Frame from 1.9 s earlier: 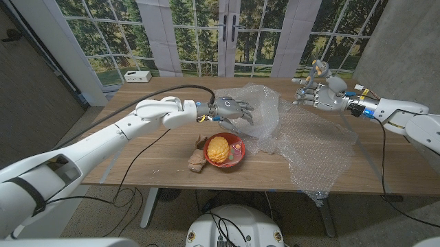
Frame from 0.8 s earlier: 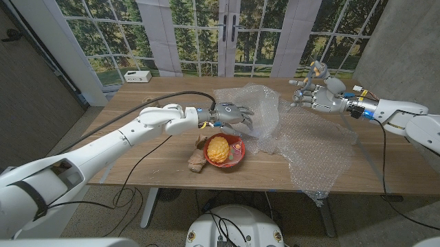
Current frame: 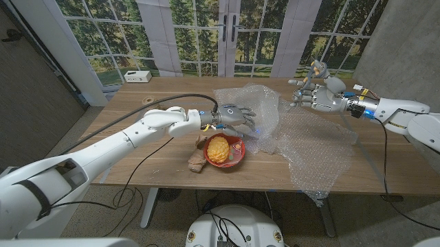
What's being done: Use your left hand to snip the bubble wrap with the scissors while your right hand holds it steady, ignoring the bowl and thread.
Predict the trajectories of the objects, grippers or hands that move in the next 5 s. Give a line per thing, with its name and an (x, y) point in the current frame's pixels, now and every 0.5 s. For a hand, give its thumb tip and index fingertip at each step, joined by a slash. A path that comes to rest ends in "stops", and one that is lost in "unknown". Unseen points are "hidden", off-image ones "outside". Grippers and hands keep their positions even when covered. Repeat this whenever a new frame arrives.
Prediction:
left robot hand: (244, 136)/(254, 130) (244, 136)/(256, 130) (245, 136)/(258, 130) (245, 136)/(258, 130) (245, 136)/(259, 128) (244, 135)/(259, 127) (242, 134)/(258, 127) (243, 134)/(261, 128) (246, 136)/(262, 127) stops
right robot hand: (313, 64)/(289, 82) (315, 63)/(290, 81) (316, 63)/(291, 81) (316, 63)/(291, 81) (317, 62)/(292, 81) (318, 61)/(293, 80) (318, 61)/(293, 80) (318, 60)/(293, 80) (320, 60)/(294, 79) stops

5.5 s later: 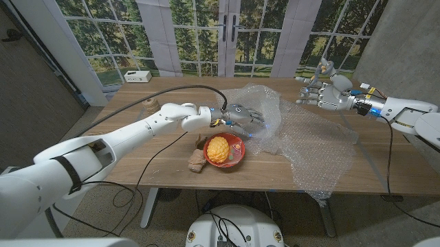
left robot hand: (250, 135)/(265, 126) (252, 134)/(266, 125) (251, 135)/(267, 126) (252, 136)/(266, 127) (253, 135)/(264, 129) (253, 136)/(260, 131) (251, 134)/(256, 131) (251, 129)/(255, 126) (252, 122)/(256, 121) (250, 114)/(254, 115) (250, 110)/(254, 110)

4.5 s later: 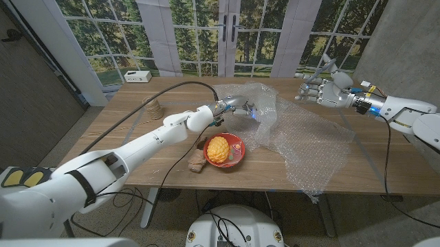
left robot hand: (250, 114)/(254, 115) (250, 110)/(254, 110) (250, 107)/(254, 104) (246, 103)/(248, 97) (239, 99)/(239, 91) (236, 96)/(236, 86) (236, 93)/(237, 82) (237, 90)/(239, 81) (237, 87)/(240, 80) (238, 85)/(242, 81) (238, 82)/(242, 76)

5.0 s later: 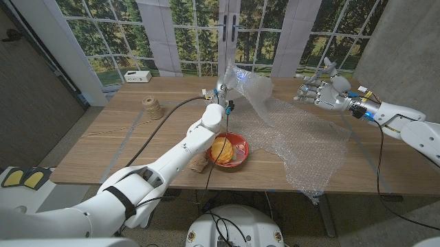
grey and orange scissors: (315, 76) (313, 76) (312, 76) (310, 75) (307, 74) (305, 72) (301, 71) (297, 71) (291, 73) (286, 75) (281, 78)
left robot hand: (238, 82)/(242, 76) (240, 78)/(245, 71) (245, 74)/(248, 66) (251, 71)/(253, 63) (258, 69)/(259, 63) (260, 68)/(261, 62) (262, 69)/(263, 62) (265, 72)/(267, 66) (269, 75)/(272, 67) (271, 77)/(275, 68) (274, 79)/(278, 70)
right robot hand: (326, 58)/(296, 75) (324, 58)/(294, 76) (322, 57)/(292, 76) (320, 56)/(290, 75) (318, 55)/(288, 75) (315, 52)/(285, 74) (311, 50)/(281, 74) (308, 48)/(278, 74) (302, 50)/(274, 76) (296, 54)/(269, 81) (290, 58)/(264, 85)

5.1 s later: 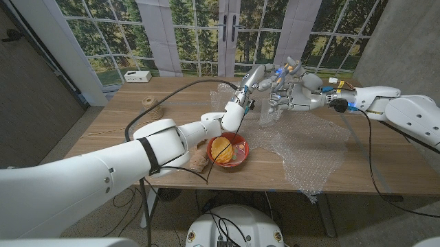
grey and orange scissors: (280, 78) (279, 80) (278, 82) (278, 80) (279, 79) (278, 80) (277, 81) (276, 83) stops
right robot hand: (289, 59)/(263, 86) (288, 62)/(261, 88) (287, 63)/(259, 90) (287, 61)/(260, 88) (287, 58)/(261, 86) (286, 59)/(260, 87) (285, 62)/(259, 89) (284, 64)/(258, 92) (283, 64)/(257, 92) stops

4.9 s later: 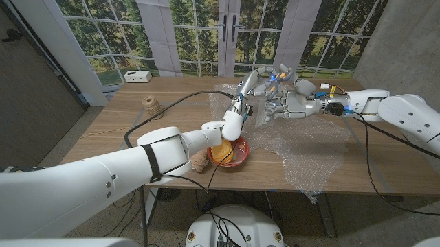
robot's right hand: (271, 79) (270, 80) (270, 80) (269, 80) (270, 79) (269, 81) (271, 82) (273, 80) (272, 78) (270, 81) (279, 88)

